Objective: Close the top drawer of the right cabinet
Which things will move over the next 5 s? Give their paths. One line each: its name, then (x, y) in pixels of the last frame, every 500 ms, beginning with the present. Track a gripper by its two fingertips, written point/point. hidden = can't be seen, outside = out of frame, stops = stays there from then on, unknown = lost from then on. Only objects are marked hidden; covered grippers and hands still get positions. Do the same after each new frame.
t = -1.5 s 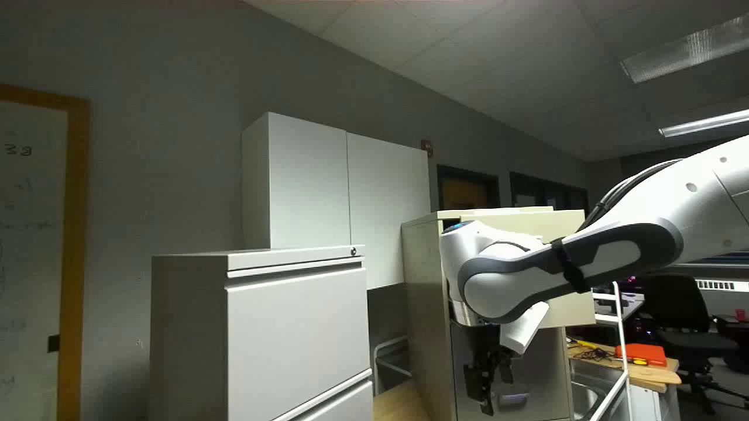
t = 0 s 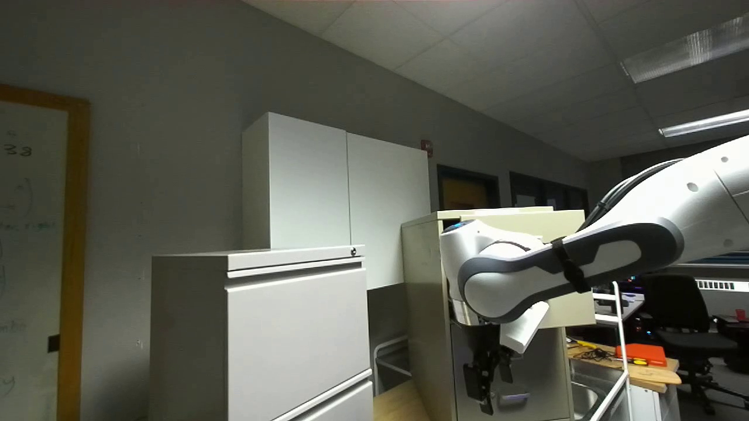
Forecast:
beige file cabinet drawer: (520, 270) (520, 270) (520, 270) (520, 270) (520, 270) (518, 270) (517, 270) (509, 267) (504, 266) (501, 264) (499, 263)
gripper: (508, 383)/(490, 411) (509, 383)/(490, 411) (499, 367)/(478, 393) (497, 336)/(485, 344) (500, 309)/(500, 309) (491, 283)/(490, 283) (487, 281)/(487, 281) (479, 279)/(479, 279) (472, 277)/(472, 277) stops

